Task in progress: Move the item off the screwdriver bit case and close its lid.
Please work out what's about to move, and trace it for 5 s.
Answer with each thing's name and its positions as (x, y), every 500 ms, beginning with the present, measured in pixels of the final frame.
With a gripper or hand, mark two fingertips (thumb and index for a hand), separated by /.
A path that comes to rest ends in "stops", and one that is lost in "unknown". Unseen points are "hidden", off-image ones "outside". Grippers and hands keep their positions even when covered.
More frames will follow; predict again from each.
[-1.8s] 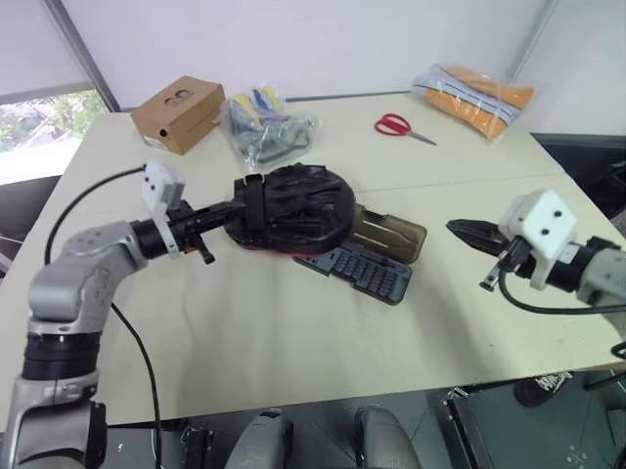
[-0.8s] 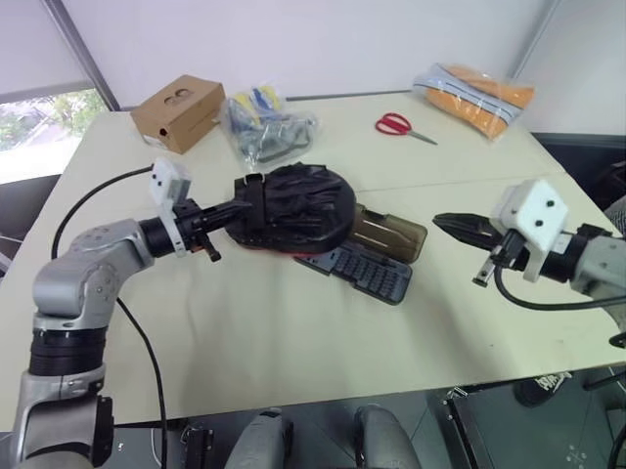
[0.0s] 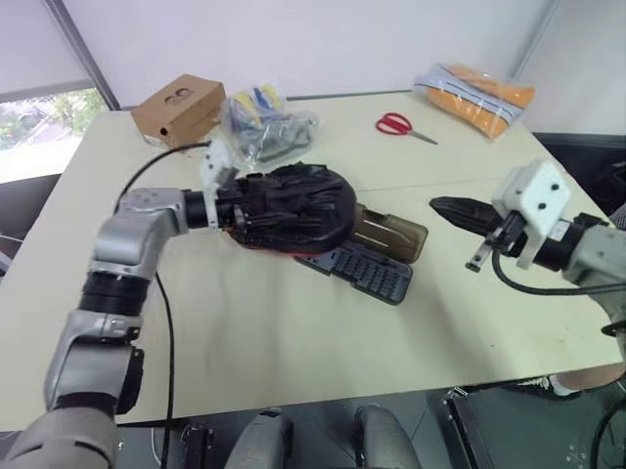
black and red boxing pad: (291, 209) (292, 207) (285, 201) (221, 174) (98, 179) (55, 203) (62, 242) stops
screwdriver bit case with brown lid: (358, 250) (358, 252) (353, 251) (351, 251) (352, 251) (352, 251) (339, 250) (344, 250) (348, 251) stops
left gripper: (295, 195)/(295, 204) (301, 196)/(301, 207) (296, 193)/(297, 203) (215, 174)/(218, 183) (78, 176)/(83, 184) (42, 199)/(47, 206) (65, 228)/(71, 233) (140, 216)/(152, 228) (215, 205)/(232, 223) (277, 196)/(298, 220) (278, 199)/(299, 223)
right gripper: (429, 201)/(430, 205) (408, 205)/(409, 209) (394, 209)/(395, 213) (373, 212)/(374, 216) (350, 214)/(351, 218) (345, 213)/(346, 217) (348, 212)/(349, 216) (363, 208)/(365, 214) (377, 204)/(381, 212) (391, 210)/(396, 222) (402, 236)/(404, 247)

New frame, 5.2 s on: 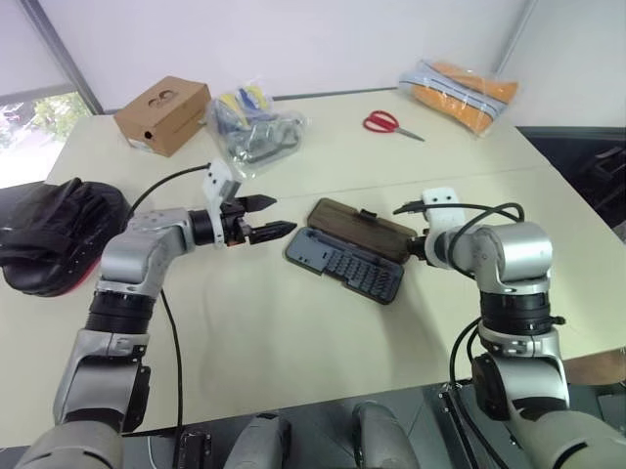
screwdriver bit case with brown lid: (351, 251) (362, 270) (344, 281) (332, 297) (331, 303) stops
left gripper: (277, 200)/(297, 225) (275, 195)/(297, 219) (275, 188)/(297, 212) (274, 188)/(296, 211) (275, 189)/(297, 213) (277, 195)/(298, 220) (295, 248)/(299, 256) (294, 304)/(295, 308) (294, 331)/(294, 335) (300, 329)/(299, 333) (298, 326)/(297, 330)
right gripper: (406, 241)/(407, 248) (398, 238)/(402, 244) (379, 248)/(382, 252) (369, 258)/(373, 262) (366, 263)/(370, 268) (360, 262)/(362, 284) (362, 231)/(370, 242) (346, 234)/(357, 245) (344, 234)/(351, 252) (354, 214)/(350, 253) (350, 221)/(343, 257)

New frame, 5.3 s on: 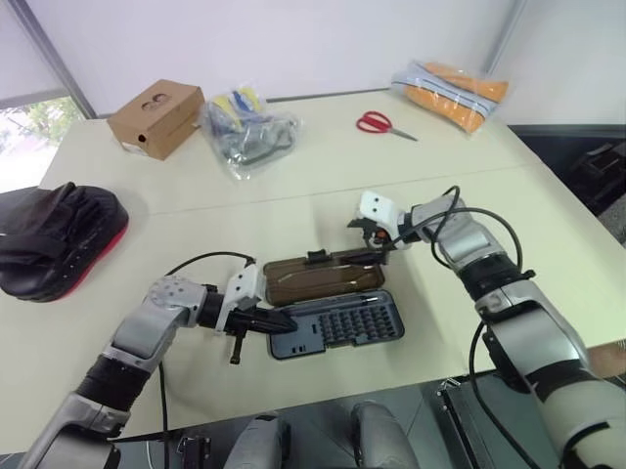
black and red boxing pad: (59, 242) (59, 244) (59, 244) (59, 245) (60, 246) (60, 247) (59, 244) (59, 242) (61, 241) (66, 238) (71, 236)
screwdriver bit case with brown lid: (332, 303) (328, 300) (328, 299) (326, 298) (323, 298) (318, 292) (319, 283) (319, 281) (322, 284) (326, 290) (331, 305)
left gripper: (297, 324)/(296, 328) (294, 321)/(293, 324) (294, 320)/(294, 323) (292, 316)/(292, 320) (289, 311)/(289, 315) (284, 287)/(284, 291) (266, 224)/(266, 228) (272, 224)/(272, 228) (285, 243)/(285, 247) (282, 254)/(282, 259) (301, 314)/(300, 318)
right gripper: (347, 226)/(338, 259) (335, 242)/(340, 257) (334, 245)/(329, 254) (334, 247)/(330, 255) (334, 249)/(334, 257) (335, 246)/(338, 257) (337, 233)/(341, 254) (338, 228)/(342, 254) (357, 212)/(355, 254) (410, 199)/(400, 254) (414, 193)/(399, 247)
human hand: outside outside outside outside outside (592, 160)/(576, 157) (597, 165)/(580, 157) (600, 162)/(582, 156) (603, 146)/(588, 147) (616, 158)/(613, 149) (609, 174)/(610, 158)

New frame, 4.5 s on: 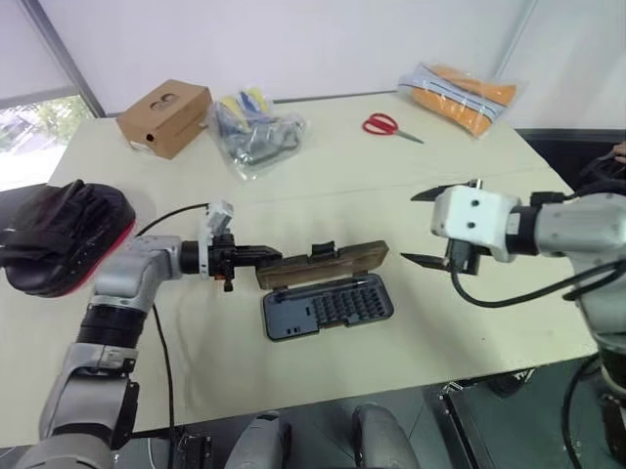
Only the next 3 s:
screwdriver bit case with brown lid: (326, 290) (331, 305) (335, 304) (334, 304) stops
left gripper: (282, 254)/(282, 259) (301, 314)/(300, 318) (311, 277)/(310, 280) (328, 271)/(327, 275) (339, 270)/(338, 274) stops
right gripper: (410, 199)/(400, 254) (414, 193)/(399, 247) (378, 227)/(372, 284) (345, 288)/(348, 319) (324, 324)/(333, 336) (322, 321)/(330, 332) (328, 317)/(335, 327)
human hand: (616, 158)/(613, 149) (609, 174)/(610, 158) (614, 161)/(608, 154) (606, 164)/(599, 160) (598, 168)/(588, 164) (595, 161)/(582, 155) (604, 140)/(593, 127)

